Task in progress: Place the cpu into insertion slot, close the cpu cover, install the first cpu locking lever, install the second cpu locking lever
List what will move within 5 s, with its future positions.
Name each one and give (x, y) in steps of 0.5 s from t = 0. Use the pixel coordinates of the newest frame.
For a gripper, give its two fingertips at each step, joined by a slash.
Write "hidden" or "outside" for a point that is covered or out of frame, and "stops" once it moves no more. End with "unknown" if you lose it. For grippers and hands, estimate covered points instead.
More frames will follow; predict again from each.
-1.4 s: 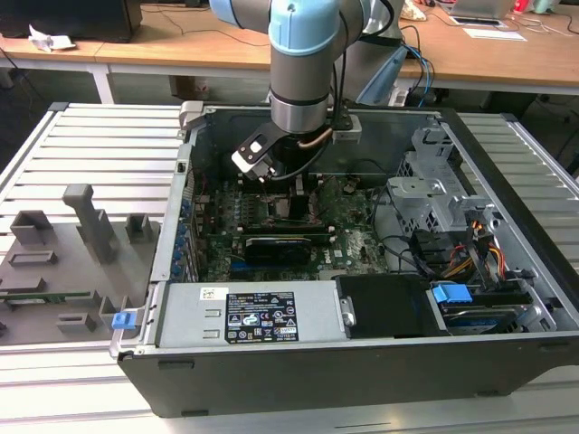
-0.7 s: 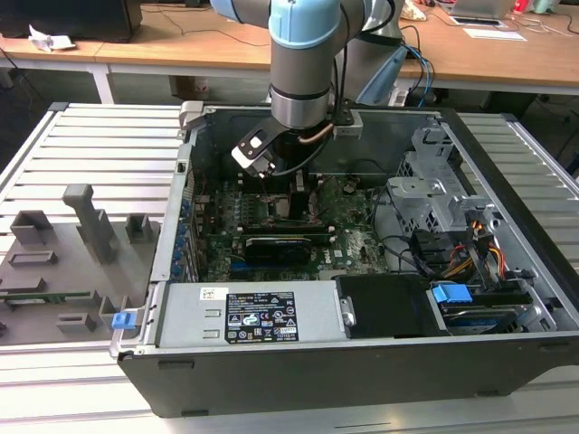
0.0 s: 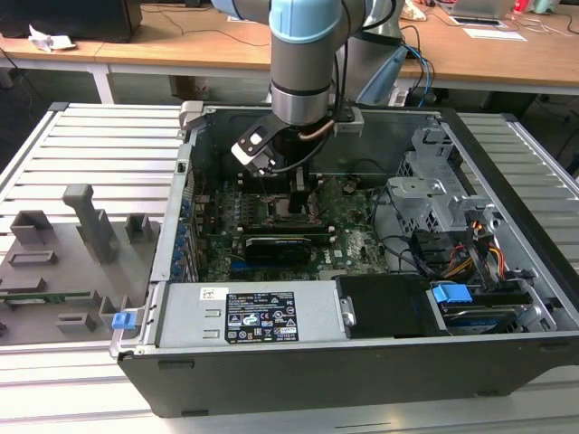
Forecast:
gripper: (296, 214)/(294, 198) (295, 207)/(295, 204) (295, 205)/(295, 204) (295, 204)/(295, 204) (295, 202)/(295, 202) (295, 200)/(295, 200) (296, 198)/(296, 198) (296, 194)/(296, 194) (297, 187)/(297, 187) (298, 185)/(298, 185) (302, 185)/(302, 184)

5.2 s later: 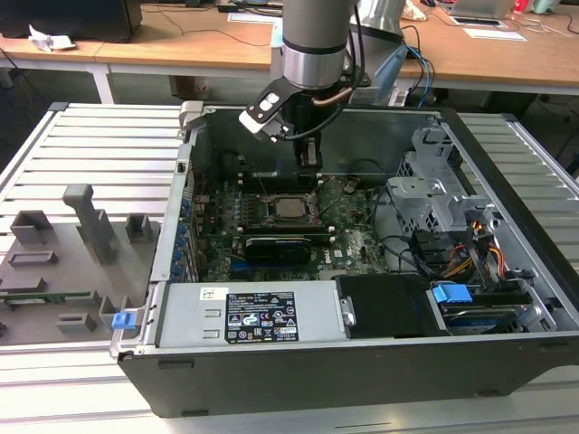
gripper: (304, 185)/(304, 184) (307, 181)/(307, 180) (315, 180)/(315, 180) (325, 180)/(325, 180) (335, 180)/(335, 180) (344, 181)/(344, 181) (350, 182)/(349, 182) (351, 184)/(351, 184) (349, 188)/(349, 188) (346, 188)/(346, 188) (341, 188)/(341, 188)

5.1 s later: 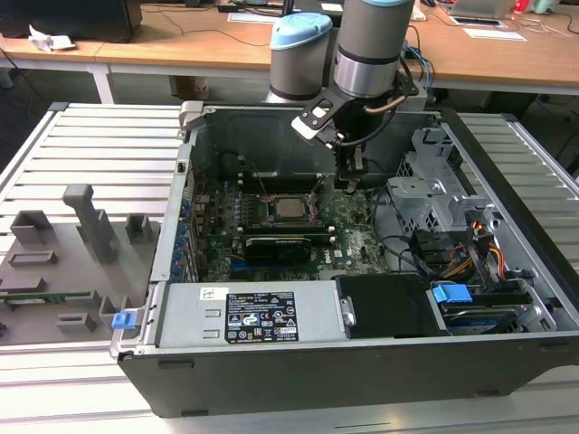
metal CPU cover: (320, 195) (319, 195) (318, 195) (316, 195) (315, 194) (313, 194) (309, 196) (297, 205) (292, 208) stops
gripper: (340, 188)/(340, 188) (338, 188)/(338, 188) (336, 188)/(335, 188) (334, 188)/(334, 188) (331, 188)/(331, 188) (327, 188)/(327, 188) (323, 188)/(323, 188) (318, 189)/(318, 189) (311, 192)/(311, 192) (307, 195)/(307, 195) (301, 196)/(301, 196)

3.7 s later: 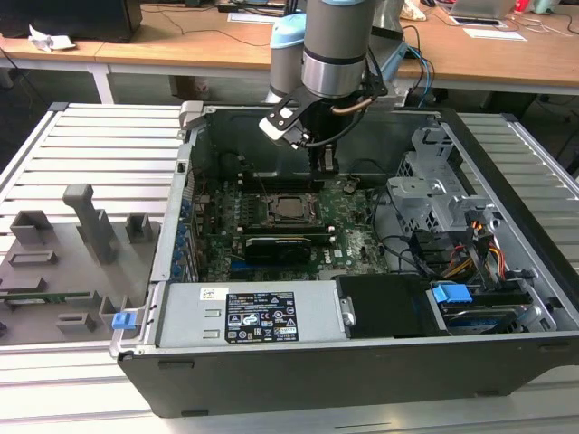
gripper: (315, 190)/(315, 189) (310, 194)/(309, 194) (304, 196)/(304, 195) (299, 196)/(299, 196) (298, 196)/(298, 196) (297, 196)/(297, 196) (297, 194)/(297, 194) (298, 189)/(298, 189) (298, 183)/(298, 183) stops

